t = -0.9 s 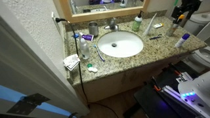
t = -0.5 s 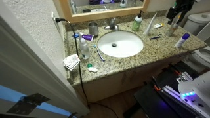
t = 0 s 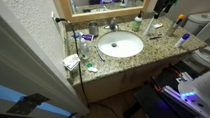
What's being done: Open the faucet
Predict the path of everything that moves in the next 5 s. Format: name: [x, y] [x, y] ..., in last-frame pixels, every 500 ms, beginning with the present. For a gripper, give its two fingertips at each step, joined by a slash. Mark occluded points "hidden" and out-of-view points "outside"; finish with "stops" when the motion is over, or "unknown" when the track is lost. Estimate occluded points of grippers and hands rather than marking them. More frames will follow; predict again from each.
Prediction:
gripper: [165, 12]/[156, 18] [150, 22]/[140, 25] [141, 19]/[131, 21] [131, 19]/[121, 21] [129, 19]/[118, 20] [122, 17]/[113, 17] [119, 17]/[109, 17] [118, 19]/[110, 19] [117, 21]/[113, 21] [116, 21]/[113, 21] [115, 21]/[112, 21]

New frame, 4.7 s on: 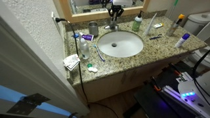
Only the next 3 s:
gripper: [115, 21]/[112, 21] [115, 21]/[112, 21] [114, 20]/[111, 20] [113, 18]/[110, 18] [113, 18]/[110, 18] [114, 16]/[111, 16] outside

